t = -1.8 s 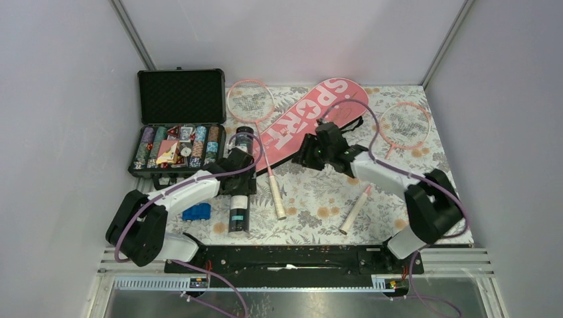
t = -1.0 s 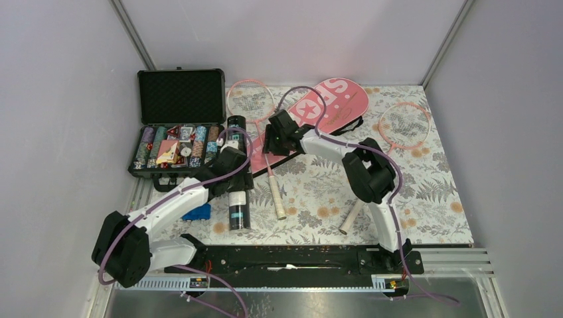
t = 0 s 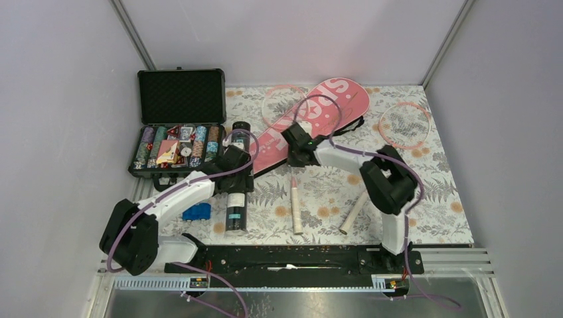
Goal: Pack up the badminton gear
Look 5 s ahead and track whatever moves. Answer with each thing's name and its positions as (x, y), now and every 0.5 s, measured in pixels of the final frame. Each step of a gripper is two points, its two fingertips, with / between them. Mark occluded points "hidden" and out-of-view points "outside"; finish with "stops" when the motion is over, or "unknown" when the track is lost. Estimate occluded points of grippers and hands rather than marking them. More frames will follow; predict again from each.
pink badminton racket: (290, 155) (310, 159) (314, 158) (315, 155) (317, 152) (320, 142) (327, 130) (334, 130) (347, 128) (372, 142) (379, 146)
black shuttlecock tube: (238, 176) (244, 176) (248, 176) (251, 176) stops
robot's left gripper: (232, 188)/(250, 187) (236, 187)/(254, 187) (234, 181)/(257, 183) (240, 175)/(262, 178) (279, 186)/(297, 193) (296, 193)/(313, 200) (301, 196)/(304, 197) (303, 192)/(306, 193) (287, 182)/(302, 188) (276, 153)/(292, 162) (283, 152)/(296, 162)
robot's right gripper: (293, 163)/(293, 163) (314, 170)/(314, 170) (315, 166)/(315, 166) (317, 167)/(317, 167) (315, 162)/(315, 162) (316, 157)/(316, 157) (316, 155)/(316, 155) (312, 158)/(314, 159) (329, 161)/(329, 161) (355, 177)/(355, 177) (360, 181)/(360, 181)

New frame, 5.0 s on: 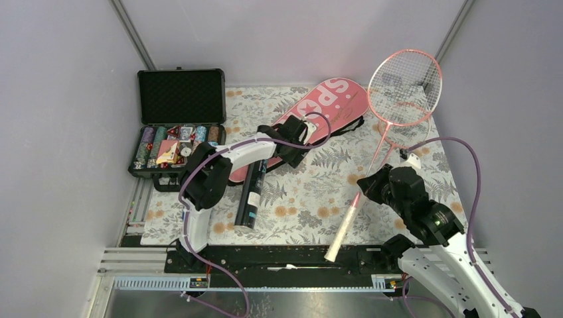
pink badminton racket: (380, 147) (378, 148) (377, 149) (371, 158) (366, 166) (368, 185) (371, 182) (372, 179) (371, 178) (365, 182) (357, 187)
pink racket bag: (305, 127) (305, 127) (304, 128) (312, 129) (311, 134) (306, 141) (306, 141) (306, 142) (306, 142) (308, 144) (310, 148)
black shuttlecock tube: (254, 177) (254, 177) (255, 180) (254, 187) (226, 187) stops
blue toy car: (196, 212) (196, 212) (196, 212) (196, 212) (182, 213) (155, 213) (138, 214) (131, 215) stops
robot's left gripper: (283, 152)/(296, 162) (284, 154)/(291, 158) (290, 156)/(291, 157) (298, 143)/(299, 143) (305, 144)/(306, 144) (301, 162)/(301, 162) (298, 162)/(305, 167) (291, 166)/(300, 173) (298, 171)/(298, 172) (302, 162)/(303, 162) (307, 167)/(307, 167)
robot's right gripper: (360, 181)/(360, 181) (358, 181)/(358, 181) (357, 182)/(357, 182) (355, 187)/(355, 187) (353, 193)/(353, 193) (358, 206)/(358, 206) (358, 204)/(358, 204) (358, 203)/(358, 203) (358, 202)/(358, 202) (354, 203)/(354, 203) (346, 206)/(346, 206)

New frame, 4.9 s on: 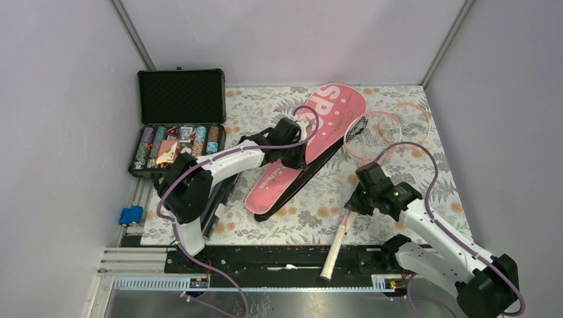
pink badminton racket: (356, 187) (358, 187) (350, 187) (339, 188) (330, 185) (324, 178) (319, 171) (316, 166) (316, 164) (317, 162) hidden
robot's left gripper: (306, 167)/(306, 167) (310, 165)/(310, 165) (311, 165)/(312, 165) (313, 165)/(313, 165) (310, 171)/(311, 171) (296, 177)/(307, 179) (290, 193)/(305, 198) (298, 199)/(299, 199) (301, 202)/(302, 203) stops
robot's right gripper: (347, 206)/(347, 206) (347, 205)/(347, 205) (345, 207)/(345, 207) (332, 212)/(332, 212) (322, 196)/(322, 196) (315, 185)/(315, 185) (314, 184)/(314, 184) (313, 184)/(313, 184) (311, 176)/(311, 176) (310, 169)/(310, 169) (301, 164)/(306, 167)

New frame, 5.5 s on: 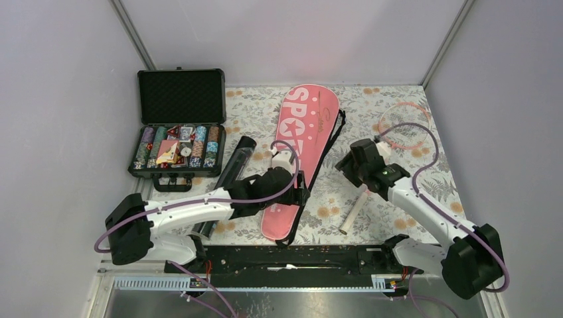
pink badminton racket: (384, 162) (384, 162) (380, 162) (372, 162) (365, 162) (360, 163) (357, 162) (343, 153) (349, 153) (361, 153) (359, 180)
robot's left gripper: (292, 191)/(309, 193) (261, 172)/(287, 185) (241, 172)/(266, 181) (259, 185)/(281, 197) (306, 197)/(329, 216) (319, 211)/(329, 220) (308, 217)/(314, 220) (308, 215)/(314, 216) (314, 216)/(319, 217) (308, 212)/(325, 218) (293, 192)/(311, 201)
robot's right gripper: (337, 165)/(347, 174) (371, 179)/(378, 186) (365, 181)/(371, 187) (361, 181)/(361, 181) (348, 182)/(348, 182) (345, 180)/(345, 181) (339, 174)/(347, 180) (336, 166)/(342, 175) (334, 163)/(336, 167) (346, 165)/(346, 165) (349, 193)/(349, 193)

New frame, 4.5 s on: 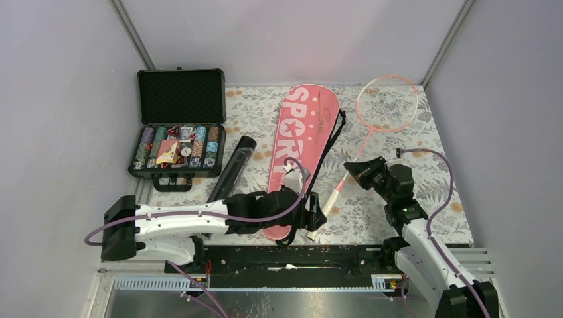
pink badminton racket: (361, 151) (359, 179) (356, 193) (353, 199) (350, 203) (345, 203) (337, 202) (331, 192) (323, 187) stops
robot's left gripper: (308, 213)/(325, 218) (293, 192)/(311, 201) (296, 195)/(311, 204) (302, 198)/(303, 198) (305, 192)/(305, 192) (306, 193)/(307, 193) (308, 191)/(308, 191) (311, 198)/(311, 198) (312, 200)/(314, 201) (301, 203)/(313, 210) (303, 200)/(315, 207)
robot's right gripper: (345, 164)/(345, 164) (348, 192)/(348, 192) (348, 204)/(348, 204) (345, 209)/(345, 209) (342, 211)/(342, 211) (339, 211)/(339, 211) (329, 217)/(329, 217) (324, 202)/(324, 202) (317, 196)/(317, 196) stops

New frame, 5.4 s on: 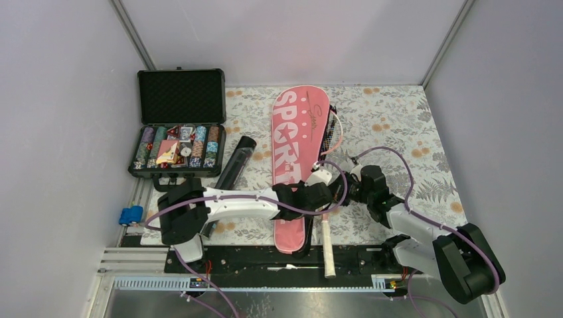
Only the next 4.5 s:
pink badminton racket: (323, 186) (324, 184) (326, 182) (328, 181) (328, 180) (326, 177) (323, 175) (323, 175) hidden hidden
pink racket bag: (298, 164) (305, 167) (315, 171) (323, 174) (324, 174) (320, 173) stops
robot's left gripper: (308, 204)/(308, 204) (311, 202)/(312, 203) (314, 210)/(315, 210) (320, 210)/(320, 210) (319, 211)/(322, 212) (295, 205)/(310, 208) (266, 206)/(284, 209) (269, 213)/(286, 215) (282, 217)/(296, 218) (285, 214)/(299, 216)
robot's right gripper: (317, 194)/(317, 194) (317, 195)/(317, 195) (318, 187)/(318, 187) (320, 181)/(320, 181) (321, 180)/(322, 180) (328, 181)/(334, 186) (321, 206)/(329, 212) (304, 219)/(312, 224) (304, 213)/(309, 216) (304, 208)/(308, 211)

